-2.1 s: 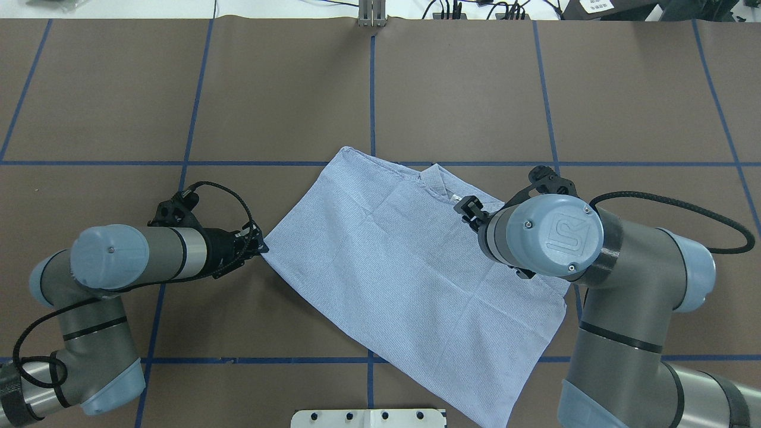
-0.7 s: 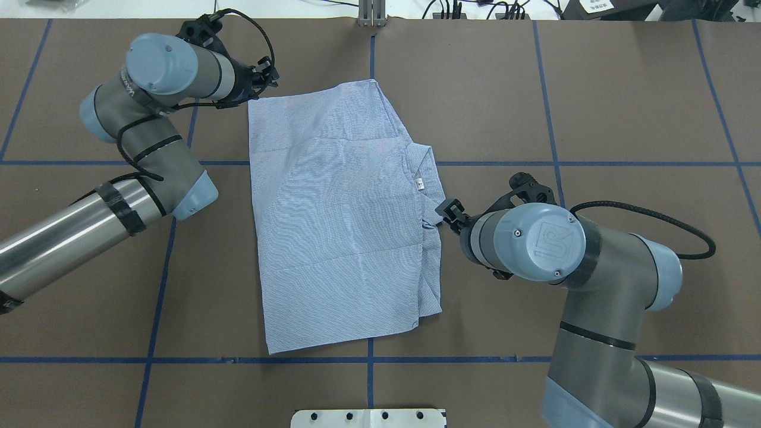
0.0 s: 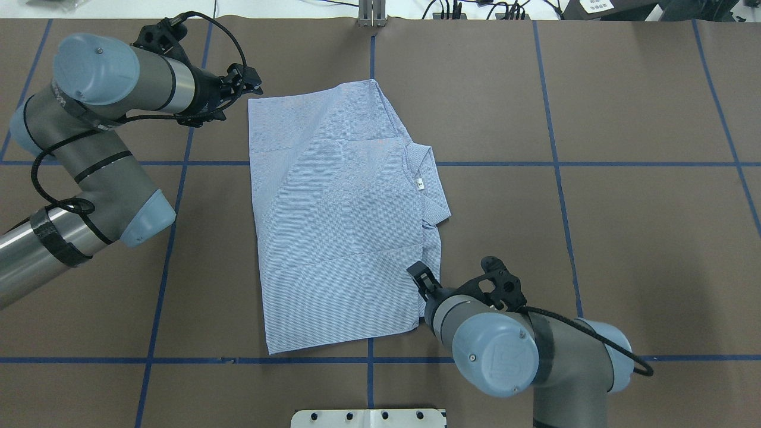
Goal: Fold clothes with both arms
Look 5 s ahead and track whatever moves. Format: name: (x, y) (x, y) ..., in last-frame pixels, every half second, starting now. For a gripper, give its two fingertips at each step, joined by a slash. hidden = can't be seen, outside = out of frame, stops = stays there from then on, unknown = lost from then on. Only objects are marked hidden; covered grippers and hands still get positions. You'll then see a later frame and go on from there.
robot's left gripper: (226, 114)/(260, 91) (225, 114)/(259, 91) (225, 114)/(258, 91) (225, 114)/(259, 91) (225, 114)/(258, 91) (226, 114)/(258, 90) (226, 115)/(257, 91) (229, 159)/(258, 130) (247, 248)/(272, 215) (247, 312)/(271, 279) (260, 355)/(280, 324)
robot's right gripper: (418, 276)/(445, 316) (413, 298)/(436, 338) (411, 299)/(433, 338) (407, 290)/(429, 330) (408, 287)/(426, 322) (407, 288)/(423, 320) (412, 302)/(413, 303) (411, 303)/(412, 304) (409, 308)/(410, 310) (409, 319)/(410, 321) (409, 321)/(410, 322)

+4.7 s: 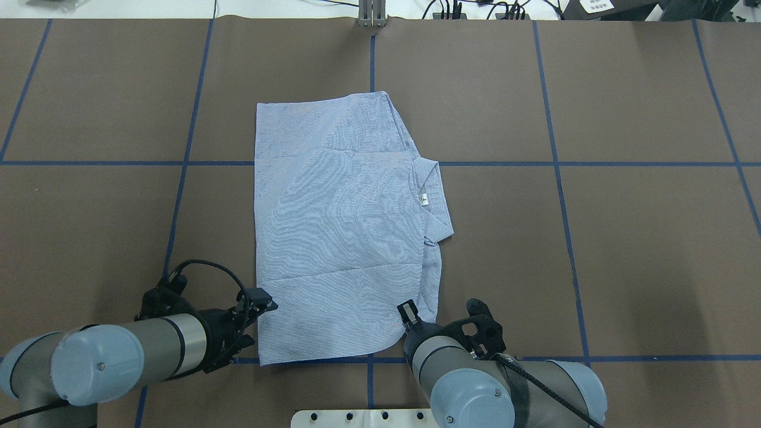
light blue striped shirt: (345, 228) (345, 228) (345, 228) (348, 233) (357, 249) (353, 220) (351, 206) (343, 192) (342, 184) (345, 181) (347, 180)
robot's left gripper: (253, 336)/(275, 303) (263, 359)/(280, 332) (269, 359)/(279, 342) (282, 358)/(283, 357) (286, 362)/(287, 361) (265, 306)/(266, 305) (271, 216)/(271, 215) (262, 149)/(263, 148) (258, 131)/(258, 131) (258, 130)/(259, 129) (232, 121)/(249, 100)
robot's right gripper: (409, 321)/(410, 322) (409, 321)/(409, 322) (408, 320)/(409, 321) (421, 320)/(421, 321) (440, 321)/(441, 323) (434, 258)/(435, 259) (414, 177)/(414, 178) (389, 123)/(389, 124) (377, 105)/(377, 106) (373, 100)/(378, 115) (381, 64)/(398, 102)

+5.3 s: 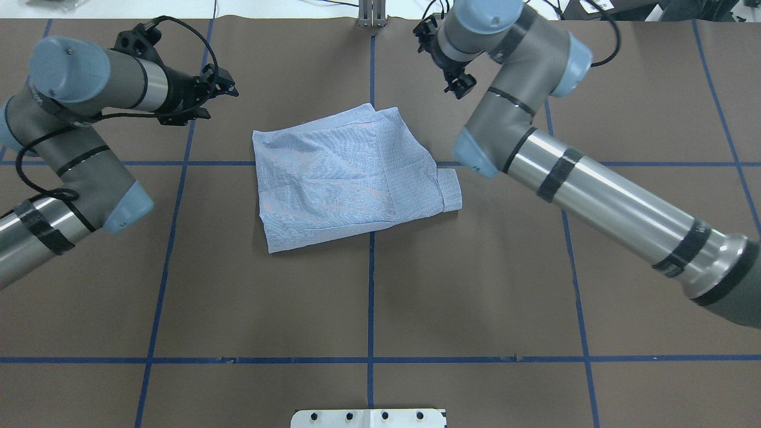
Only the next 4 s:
robot's left gripper: (209, 114)/(235, 94) (102, 106)/(140, 105) outside/(7, 111) outside outside outside outside outside outside
robot's right gripper: (424, 53)/(448, 89) (559, 54)/(594, 79) (721, 87)/outside outside outside outside outside outside outside

